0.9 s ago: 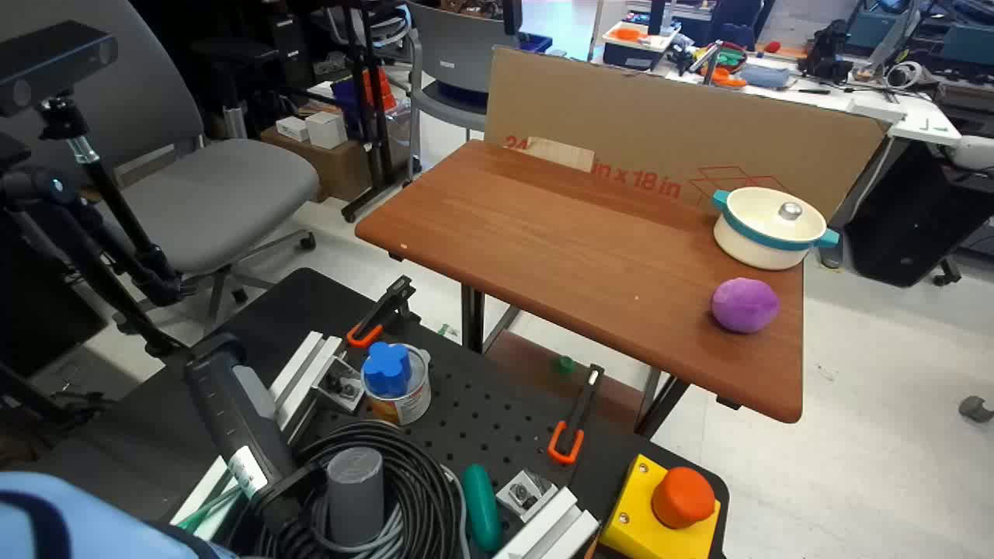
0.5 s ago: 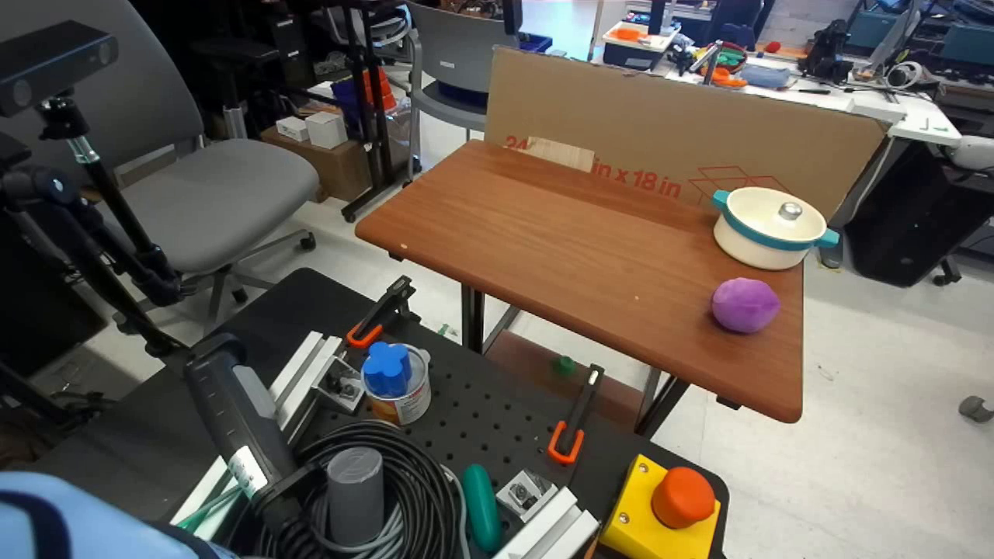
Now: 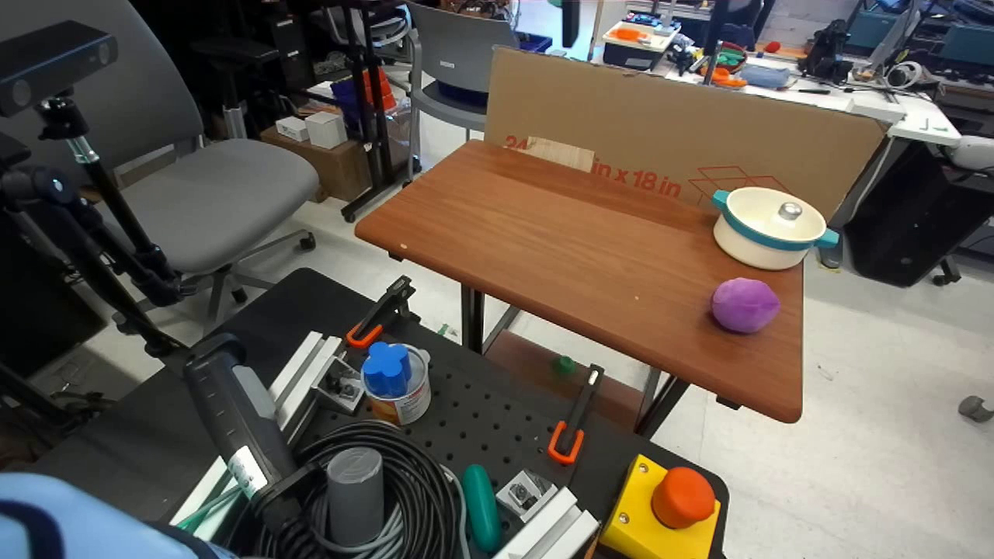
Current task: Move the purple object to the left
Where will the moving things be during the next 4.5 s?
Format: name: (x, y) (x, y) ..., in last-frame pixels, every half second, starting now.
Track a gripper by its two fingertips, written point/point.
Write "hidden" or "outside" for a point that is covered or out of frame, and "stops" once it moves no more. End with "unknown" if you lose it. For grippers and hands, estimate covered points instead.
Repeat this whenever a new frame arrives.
purple plush ball: (744, 304) (744, 304) (744, 304) (744, 304) (745, 304) (730, 297) (653, 271) (576, 244) (548, 238) (553, 242)
robot gripper: (568, 47)/(707, 82) (699, 137)/(827, 167) (722, 190)/(827, 225) (722, 239)/(813, 280) (719, 278)/(787, 313) (703, 296)/(742, 320) (632, 271)/(665, 288) (560, 245)/(588, 256) (527, 243)/(562, 251) (520, 227)/(583, 240)

